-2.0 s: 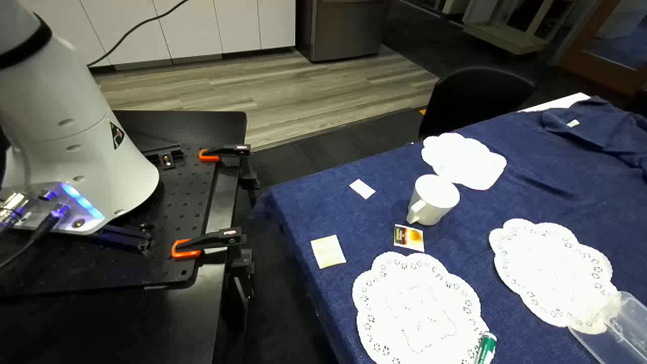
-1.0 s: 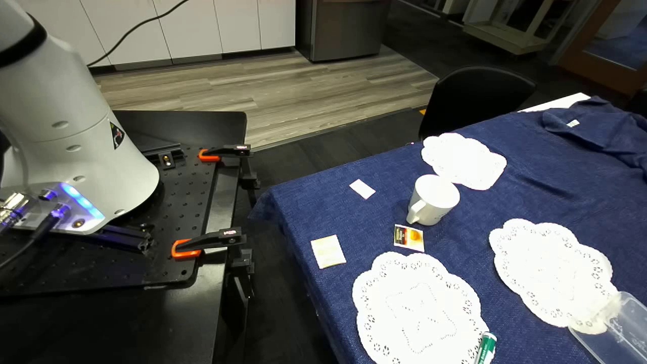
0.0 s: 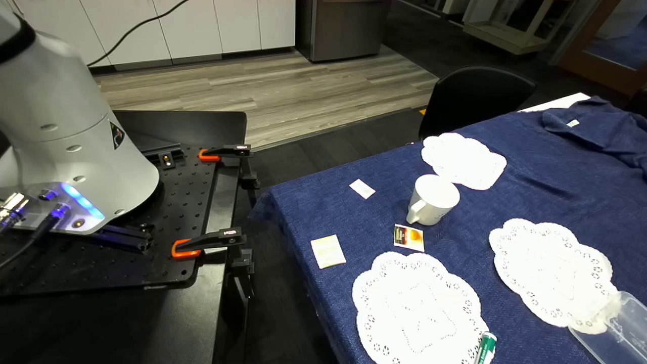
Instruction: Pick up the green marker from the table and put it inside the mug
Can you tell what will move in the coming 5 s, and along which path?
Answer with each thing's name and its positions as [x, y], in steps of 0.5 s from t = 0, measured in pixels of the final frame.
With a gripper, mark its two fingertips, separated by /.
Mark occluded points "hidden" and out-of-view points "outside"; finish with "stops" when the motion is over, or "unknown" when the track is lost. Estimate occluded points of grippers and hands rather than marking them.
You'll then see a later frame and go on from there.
gripper: outside [510, 44]/[514, 14] [517, 41]/[524, 10] [543, 96]/[585, 57] [550, 196]/[626, 170] [504, 269]/[580, 267] [504, 274]/[581, 275] [520, 296]/[609, 320] [513, 337]/[593, 362] [475, 352]/outside [473, 356]/outside

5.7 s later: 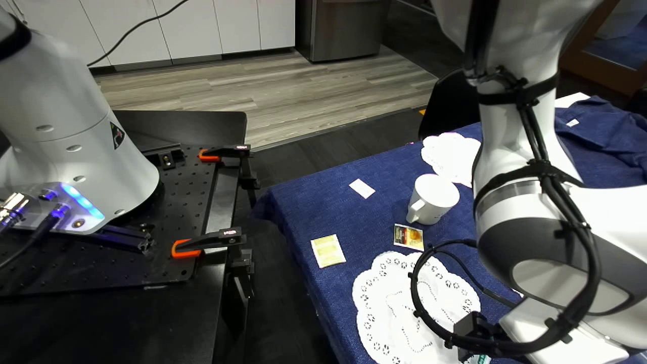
green marker: [484, 355] [484, 355] hidden [483, 351] [475, 341] [481, 336] [455, 343] [460, 343] [456, 342] [452, 342] [453, 338]
gripper: [464, 357]/outside [463, 363]/outside outside outside [467, 349]/[479, 353] [475, 339]/[490, 344] [457, 329]/[507, 344] [435, 325]/[492, 343] [427, 337]/[482, 353] [432, 346]/[469, 356] [446, 352]/[458, 355]

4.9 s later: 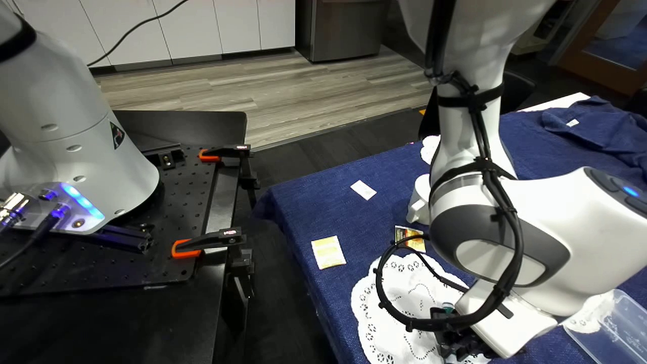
green marker: [450, 342] [460, 329] [470, 317] [471, 272] [467, 227] [450, 197] [445, 184] [443, 177] [459, 174] [479, 157] [485, 150]
gripper: [444, 351]/[458, 355] [448, 347]/[460, 350] [460, 319]/[472, 320] [474, 276]/[485, 274] [463, 230]/[471, 227] [449, 201]/[454, 197] [450, 192]/[451, 186] [448, 183]/[449, 178] [467, 180]/[465, 174] [491, 161]/[485, 155] [495, 155]/[487, 149]

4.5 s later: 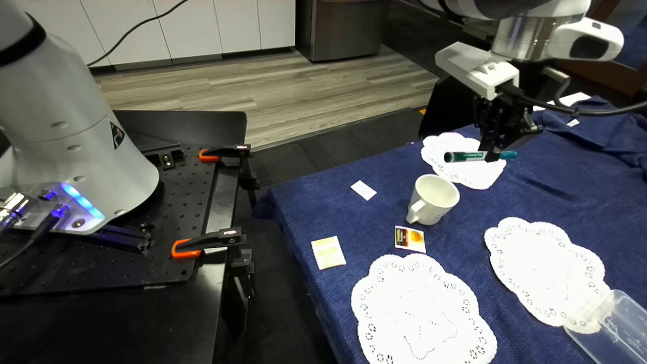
green marker: [480, 156] [485, 149] [491, 133] [485, 126] [460, 135] [456, 132] [458, 135] [458, 140] [453, 146] [450, 154] [448, 162]
gripper: [491, 160]/[485, 154] [496, 154]/[488, 148] [499, 133]/[491, 128] [494, 127]/[485, 122] [464, 137]/[456, 133] [460, 134]/[451, 130] [462, 131]/[454, 129] [462, 138]/[453, 137] [454, 142]/[446, 141] [450, 153]/[442, 151] [450, 159]/[442, 158]

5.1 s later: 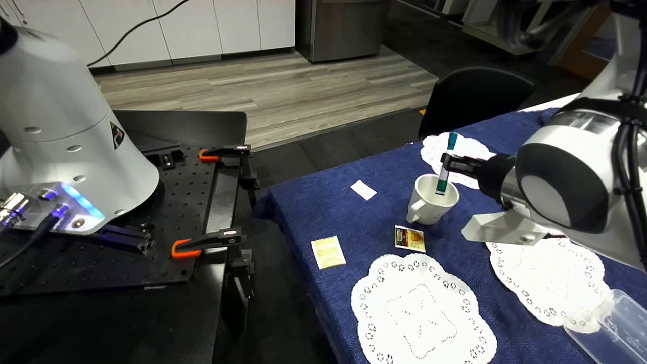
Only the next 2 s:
green marker: [447, 164] [439, 176] [432, 189] stops
gripper: [450, 160]/[443, 159] [455, 166]/[434, 162] [469, 155]/[435, 150] [470, 110]/[434, 106] [459, 78]/[421, 75]

